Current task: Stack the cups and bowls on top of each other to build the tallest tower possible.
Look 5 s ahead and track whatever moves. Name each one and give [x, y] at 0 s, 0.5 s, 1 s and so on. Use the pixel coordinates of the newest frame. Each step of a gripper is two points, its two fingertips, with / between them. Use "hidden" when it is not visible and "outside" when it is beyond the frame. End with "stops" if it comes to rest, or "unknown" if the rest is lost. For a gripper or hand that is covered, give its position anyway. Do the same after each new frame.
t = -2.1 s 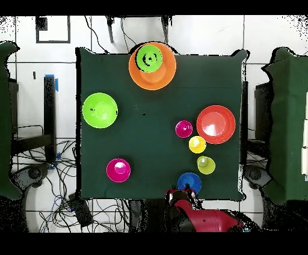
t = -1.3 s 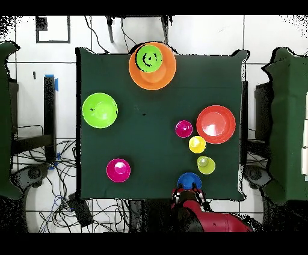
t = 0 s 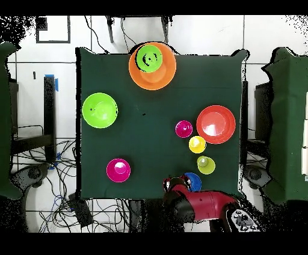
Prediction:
gripper: [172, 175]/[181, 174] [170, 174]/[179, 173] [171, 172]/[180, 171] [174, 167]/[183, 166] [175, 164]/[184, 163] [174, 160]/[183, 159] [175, 153]/[184, 152] [175, 145]/[184, 143] [172, 138]/[181, 137] stops

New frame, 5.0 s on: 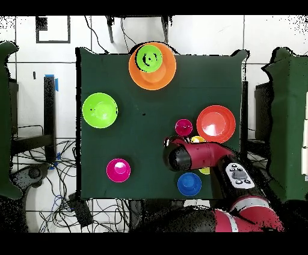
gripper: [172, 138]/[181, 137] [177, 138]/[187, 137] [181, 140]/[191, 140] [177, 137]/[187, 137] [170, 133]/[180, 132] [169, 128]/[179, 127] [171, 126]/[181, 126] [172, 125]/[181, 125] [169, 128]/[178, 128] [167, 130]/[176, 129] [168, 133]/[176, 132]

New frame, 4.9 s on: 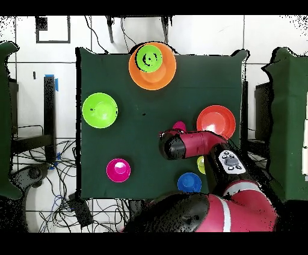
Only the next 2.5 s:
small magenta cup: [180, 130] [185, 132] [184, 135] [183, 142] hidden hidden
gripper: [168, 133]/[176, 132] [177, 131]/[177, 131] [175, 135]/[175, 135] [175, 147]/[175, 147] [174, 146]/[174, 146] [168, 137]/[168, 137]

